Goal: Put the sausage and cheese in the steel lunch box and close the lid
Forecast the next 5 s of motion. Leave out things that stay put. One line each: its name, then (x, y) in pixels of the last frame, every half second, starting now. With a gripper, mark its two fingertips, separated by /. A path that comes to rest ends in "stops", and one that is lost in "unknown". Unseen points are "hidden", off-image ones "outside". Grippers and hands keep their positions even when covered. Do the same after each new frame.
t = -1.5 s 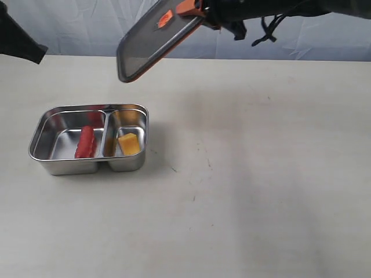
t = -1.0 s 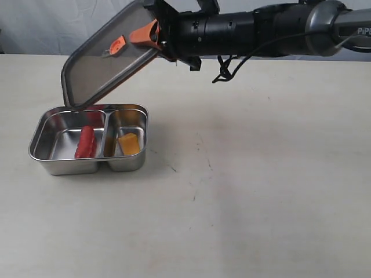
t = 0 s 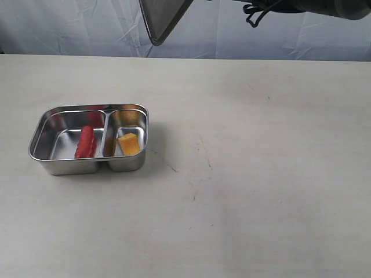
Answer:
dark translucent lid with orange valve: (169, 0) (167, 1) (166, 1) (143, 23) (114, 51) (93, 76) (99, 93) (101, 106) (95, 111) (97, 113) (99, 121)
robot's right gripper: outside outside outside (149, 15)/(152, 22) (141, 47)/(143, 54) (128, 75)/(130, 81) (132, 92)/(134, 97) (134, 103)/(136, 108) (127, 108)/(130, 114) (127, 109)/(130, 114) (132, 117)/(135, 122)

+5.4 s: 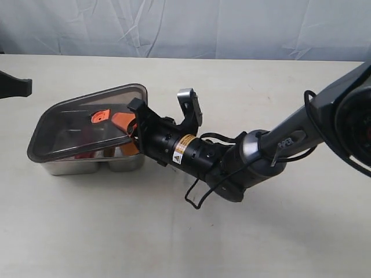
dark translucent lid with orange valve: (89, 123) (91, 130) stops
robot's left gripper: outside outside outside outside outside outside outside (41, 68)/(41, 68) outside (10, 8)/(10, 8) (106, 56)/(107, 56)
robot's right gripper: (117, 118)/(120, 123) (118, 123)/(125, 135) (107, 124)/(119, 141) (110, 131)/(125, 147) (130, 147)/(147, 156) (151, 147)/(156, 150) (156, 142)/(159, 143) (178, 124)/(178, 124) (209, 107)/(209, 107) (207, 99)/(207, 99) (212, 97)/(212, 97)

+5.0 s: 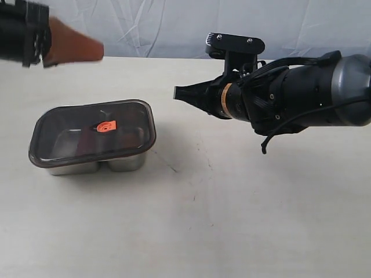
robot's left gripper: (106, 56)/(107, 56) (22, 132)/(22, 132) (38, 127)/(38, 127) (39, 134)/(39, 134) (37, 164)/(37, 164) (47, 180)/(48, 180) (52, 180)/(52, 180) (48, 177)/(49, 177) (27, 168)/(28, 168) (15, 157)/(15, 157) (15, 155)/(16, 155)
robot's right gripper: (212, 97)/(212, 97) (218, 94)/(218, 94) (238, 76)/(238, 76) (237, 123)/(237, 123) (218, 119)/(218, 119) (217, 117)/(217, 117) (217, 117)/(217, 117) (195, 128)/(195, 128) (172, 128)/(172, 128) (166, 124)/(166, 124) (157, 133)/(157, 133)

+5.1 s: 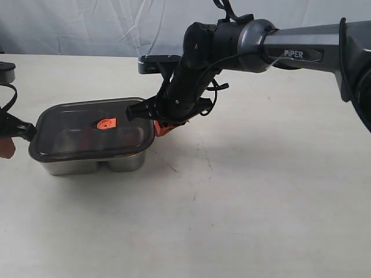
robot's left gripper: (15, 155)/(16, 155) (6, 154)/(6, 155) (2, 152)/(3, 152) (13, 140)/(14, 140) (39, 127)/(39, 127) (40, 137)/(40, 137) (45, 148)/(45, 148) (46, 145)/(47, 145) (47, 140)/(47, 140) (17, 131)/(17, 131) (17, 164)/(17, 164)
robot's right gripper: (157, 134)/(157, 134) (162, 135)/(162, 135) (154, 129)/(154, 129) (157, 132)/(157, 132) (153, 105)/(153, 105) (146, 121)/(146, 121) (141, 126)/(141, 126) (142, 133)/(142, 133) (128, 133)/(128, 133) (129, 154)/(129, 154) (132, 155)/(132, 155)

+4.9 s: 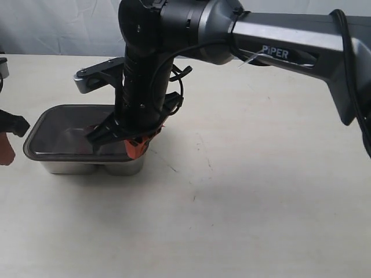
robot's left gripper: (14, 161)/(14, 161) (36, 176)/(36, 176) (40, 162)/(40, 162) (35, 121)/(35, 121) (44, 139)/(45, 139) (51, 137)/(51, 137) (46, 130)/(46, 130) (45, 126)/(46, 126) (42, 109)/(43, 109) outside outside
robot's right gripper: (132, 156)/(132, 156) (141, 145)/(141, 145) (143, 143)/(143, 143) (135, 138)/(135, 138) (137, 151)/(137, 151) (134, 149)/(134, 149) (144, 121)/(144, 121) (149, 121)/(149, 121) (148, 127)/(148, 127) (188, 52)/(188, 52) (236, 102)/(236, 102)

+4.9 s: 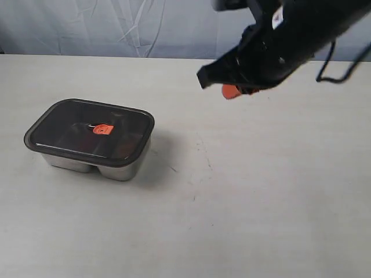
robot's right gripper: (227, 94)/(227, 94) (254, 133)/(254, 133) (304, 52)/(304, 52) outside outside stops

